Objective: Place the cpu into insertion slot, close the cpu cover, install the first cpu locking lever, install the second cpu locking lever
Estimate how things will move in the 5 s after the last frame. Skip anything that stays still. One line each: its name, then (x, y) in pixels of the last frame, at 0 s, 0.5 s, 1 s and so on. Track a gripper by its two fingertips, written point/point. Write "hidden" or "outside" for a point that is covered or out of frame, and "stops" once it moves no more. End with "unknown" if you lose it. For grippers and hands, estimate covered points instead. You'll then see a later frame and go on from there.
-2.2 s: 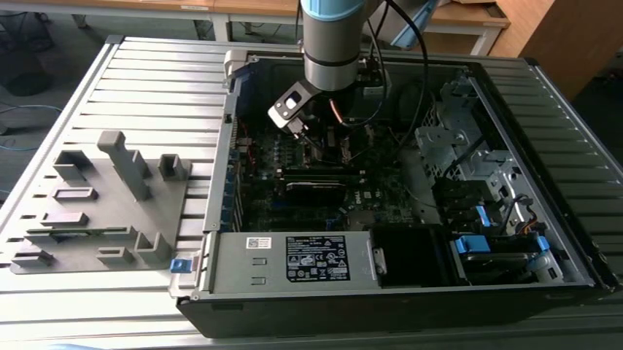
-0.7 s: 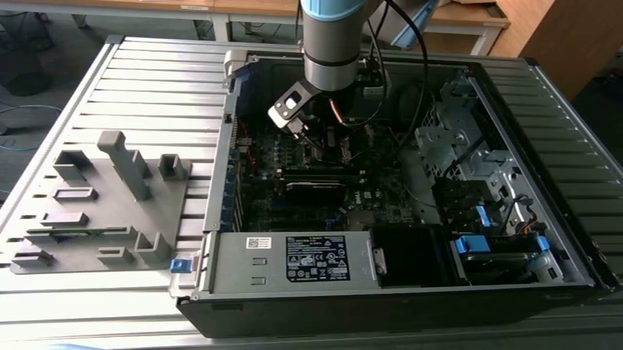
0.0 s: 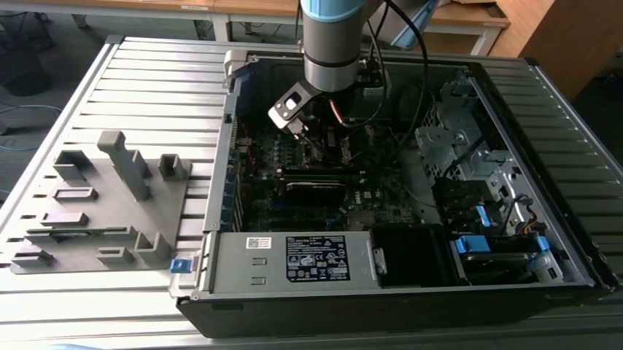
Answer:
gripper: (331, 161)/(329, 141) (331, 161)/(329, 141) (331, 160)/(329, 139) (332, 157)/(329, 136) (332, 156)/(329, 135) (332, 156)/(329, 135) (332, 153)/(330, 139) (331, 149)/(330, 143) stops

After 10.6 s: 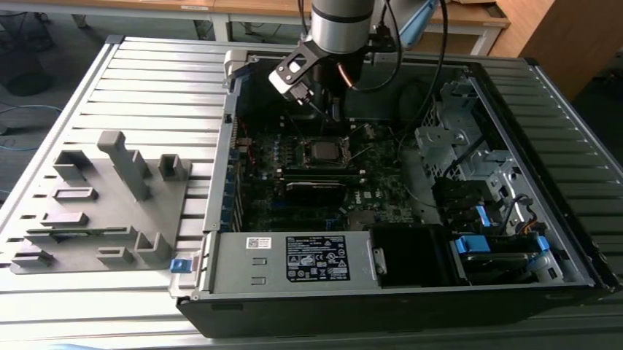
gripper: (331, 132)/(331, 132) (331, 132)/(331, 131) (331, 130)/(331, 129) (332, 127)/(332, 127) (332, 125)/(332, 124) (332, 124)/(332, 124) (334, 124)/(334, 124) (339, 124)/(339, 124) (345, 124)/(345, 124) (353, 124)/(353, 124) (362, 124)/(362, 124)

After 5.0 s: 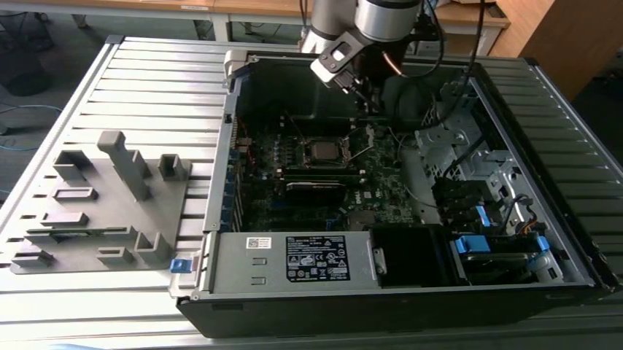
gripper: (362, 124)/(362, 124) (370, 124)/(370, 124) (379, 124)/(379, 124) (385, 124)/(385, 124) (384, 126)/(384, 126) (384, 129)/(383, 129) stops

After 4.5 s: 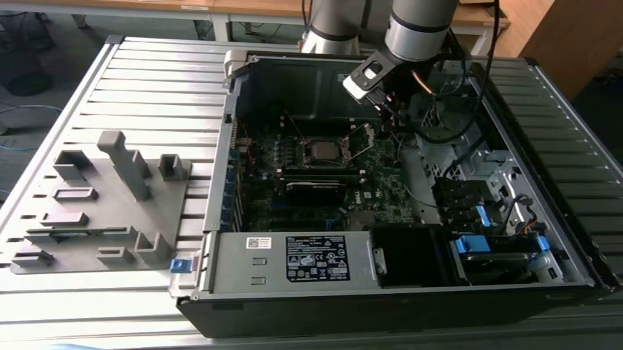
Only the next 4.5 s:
metal CPU socket cover: (359, 141) (359, 141) (359, 141) (359, 141) (359, 141) (358, 141) (355, 141) (350, 140) (346, 140) (341, 139)
gripper: (382, 133)/(382, 133) (382, 133)/(382, 133) (381, 134)/(381, 134) (379, 134)/(379, 134) (379, 134)/(379, 134) (379, 134)/(379, 134) (376, 134)/(376, 134) (368, 134)/(368, 134) (359, 134)/(359, 134) (352, 134)/(352, 134)

